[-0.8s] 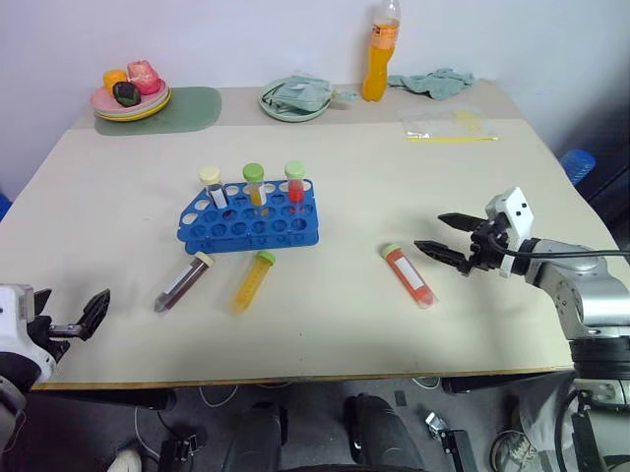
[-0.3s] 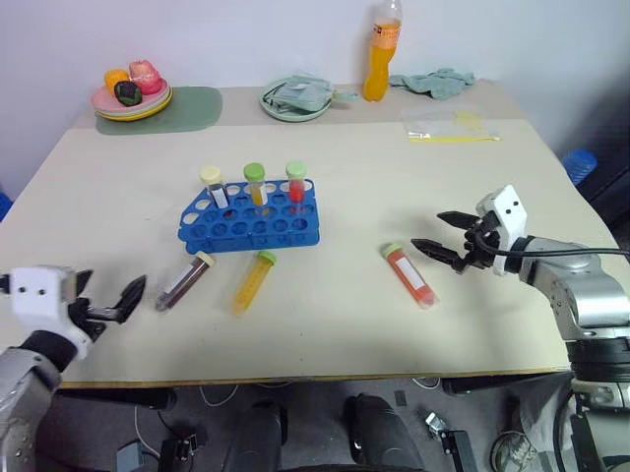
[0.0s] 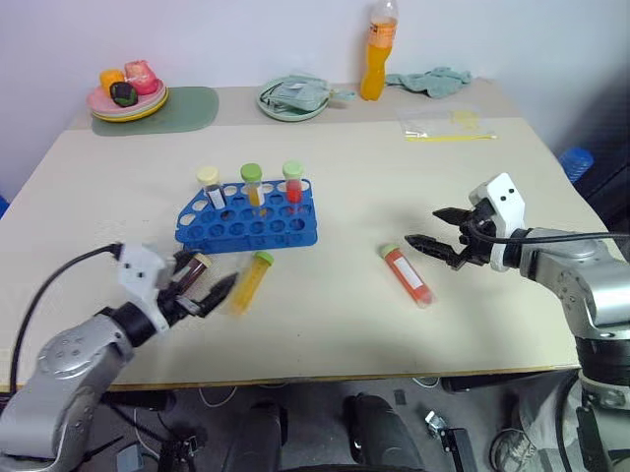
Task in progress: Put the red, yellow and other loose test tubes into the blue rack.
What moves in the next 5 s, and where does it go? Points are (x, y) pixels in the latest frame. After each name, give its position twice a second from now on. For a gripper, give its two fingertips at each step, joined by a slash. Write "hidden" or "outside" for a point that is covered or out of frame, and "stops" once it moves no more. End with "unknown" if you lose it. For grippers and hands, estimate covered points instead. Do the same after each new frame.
red test tube with green cap: (409, 276) (409, 276) (412, 272) (315, 195) (298, 196) (281, 197) (287, 210) (284, 213) (287, 213) (295, 212) (299, 211)
yellow test tube with green cap: (252, 282) (252, 282) (252, 282) (248, 282) (245, 282) (242, 282) (244, 281) (240, 282) (241, 283) (226, 229) (239, 194)
dark brown test tube with cream cap: (184, 282) (184, 282) (184, 282) (179, 283) (177, 284) (174, 284) (176, 283) (172, 285) (174, 285) (182, 281) (185, 278)
left gripper: (200, 251)/(238, 272) (294, 278)/(320, 321) (296, 274)/(324, 316) (233, 268)/(269, 292) (222, 269)/(259, 291) (212, 269)/(249, 289) (215, 265)/(253, 284) (229, 269)/(264, 292) (234, 272)/(257, 287) (217, 218)/(239, 228) (227, 187)/(251, 189)
right gripper: (431, 213)/(404, 237) (407, 222)/(392, 272) (412, 248)/(396, 268) (320, 180)/(298, 196) (303, 181)/(282, 195) (286, 182)/(267, 194) (294, 173)/(260, 197) (306, 206)/(291, 254) (302, 234)/(293, 290) (295, 244)/(286, 300) (294, 238)/(283, 290)

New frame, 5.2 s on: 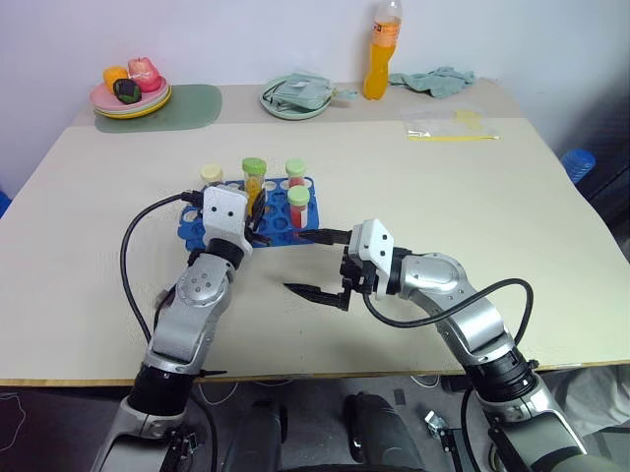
yellow test tube with green cap: (254, 195) (263, 197) (264, 200) (259, 200) (261, 205) (258, 214) (253, 215) (250, 215) (255, 214) stops
dark brown test tube with cream cap: (185, 278) (185, 278) (185, 278) (185, 278) (185, 278) (185, 278) (181, 281) (175, 282) (188, 248) (197, 200) (206, 201)
left gripper: (241, 190)/(265, 189) (251, 187)/(274, 189) (254, 188)/(276, 190) (249, 189)/(270, 191) (251, 193)/(273, 195) (163, 149)/(219, 153) (148, 251)/(194, 272) (166, 258)/(191, 279) (180, 235)/(198, 254) (185, 192)/(209, 199) (186, 188)/(216, 191)

